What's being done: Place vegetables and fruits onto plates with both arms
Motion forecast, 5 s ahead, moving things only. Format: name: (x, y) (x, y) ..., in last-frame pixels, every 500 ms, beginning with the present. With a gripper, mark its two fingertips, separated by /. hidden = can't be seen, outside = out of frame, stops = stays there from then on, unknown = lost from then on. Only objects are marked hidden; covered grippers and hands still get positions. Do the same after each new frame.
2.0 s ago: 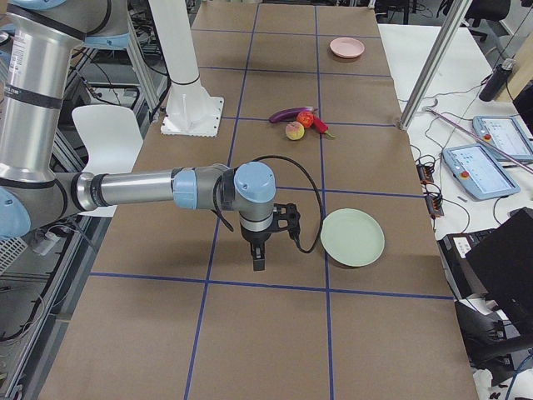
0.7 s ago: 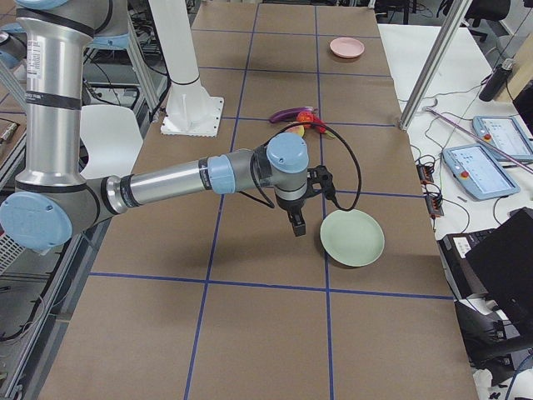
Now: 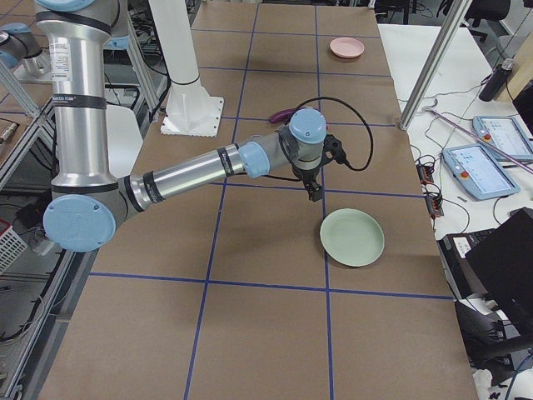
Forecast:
yellow-pink peach: hidden hidden (295, 131) (295, 131) (295, 131) (295, 131) (307, 133) (326, 137) (342, 179) (358, 223) (355, 225)
robot's right gripper: (299, 174)/(312, 197) (302, 137)/(312, 156) (294, 115)/(303, 129) (292, 117)/(301, 129) (289, 122)/(298, 133) (289, 127)/(298, 137) (294, 123)/(300, 132) (318, 132)/(327, 142) (348, 177)/(362, 189) (352, 218)/(366, 231) (354, 204)/(370, 222)

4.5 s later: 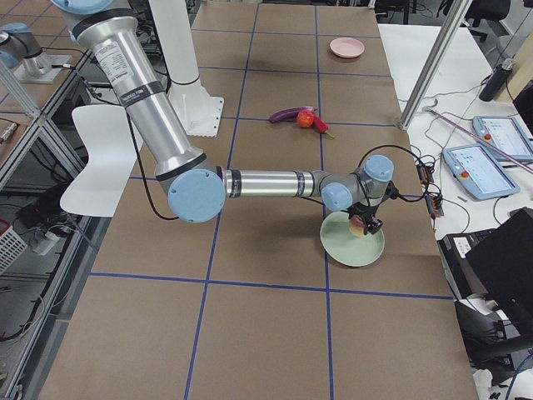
yellow-pink peach: (359, 226) (355, 225) (350, 224) (350, 224) (352, 224) (353, 225) (354, 225) (355, 226) (356, 226) (357, 233) (359, 242)
round red fruit: (305, 119) hidden hidden hidden (305, 119) (304, 119) (314, 134) (332, 159) (350, 184) (354, 203) (351, 217)
robot's right gripper: (352, 218)/(366, 232) (355, 202)/(371, 219) (349, 149)/(358, 166) (328, 112)/(332, 126) (309, 107)/(312, 119) (302, 112)/(306, 123) (307, 111)/(311, 121) (336, 127)/(343, 138) (353, 168)/(364, 183) (345, 208)/(356, 225) (343, 221)/(354, 238)

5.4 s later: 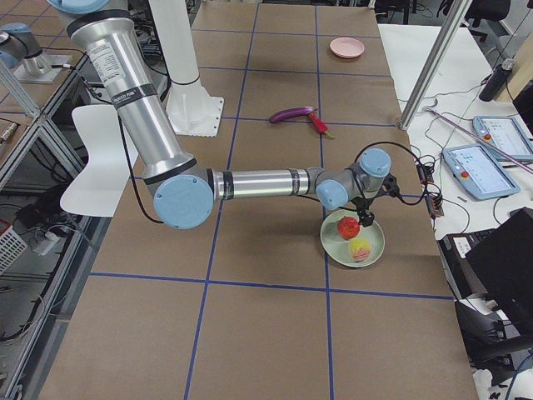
yellow-pink peach: (360, 249) (356, 245) (352, 241) stops
round red fruit: (348, 227) (345, 225) (341, 223) stops
purple eggplant: (291, 113) (291, 113) (291, 113) (291, 113) (291, 113) (300, 98) (310, 83) (324, 67) (340, 49) (352, 37) (349, 39)
robot's left gripper: outside/(306, 3) (318, 16)/(316, 19) (315, 49)/(316, 56) (302, 81)/(306, 91) (293, 102)/(297, 112) (292, 112)/(295, 120) (301, 92)/(302, 97) (334, 54)/(334, 59) (355, 36)/(354, 40) (349, 39)/(348, 43) (350, 36)/(347, 45)
robot's right gripper: (350, 202)/(361, 223) (356, 195)/(364, 219) (333, 219)/(340, 246) (304, 236)/(308, 264) stops

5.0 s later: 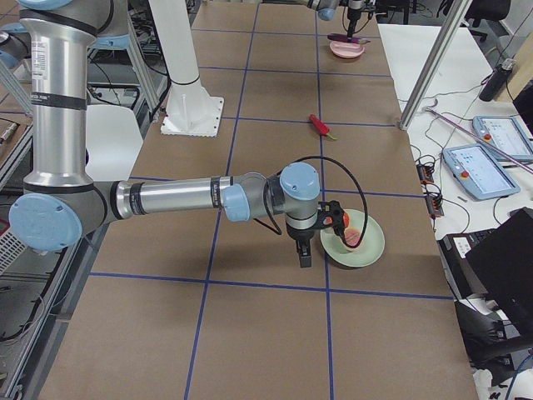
red chili pepper: (320, 126) (320, 126) (320, 126) (320, 126) (321, 125) (324, 123) (327, 121) (335, 103) (346, 75) (352, 53) (347, 51)
robot's left gripper: (350, 36)/(347, 45) (350, 47)/(347, 56) (337, 76)/(333, 84) (327, 100)/(320, 110) (324, 112)/(317, 123) (319, 117)/(312, 128) (320, 121)/(318, 124) (331, 109)/(330, 112) (346, 78)/(345, 80) (348, 47)/(347, 50) (345, 37)/(342, 41)

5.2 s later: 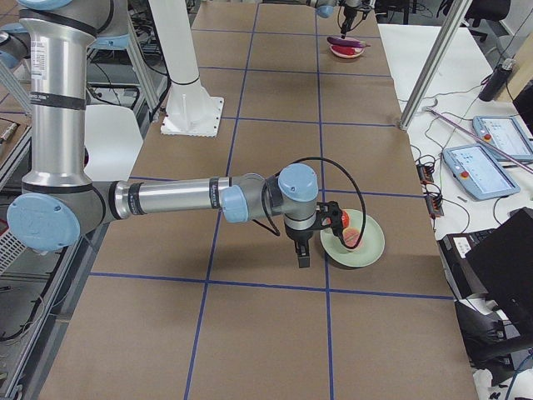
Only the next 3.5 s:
robot's left gripper: (346, 34)/(342, 40) (349, 24)/(344, 32) (334, 6)/(331, 13) outside/(303, 3) outside/(292, 0) stops

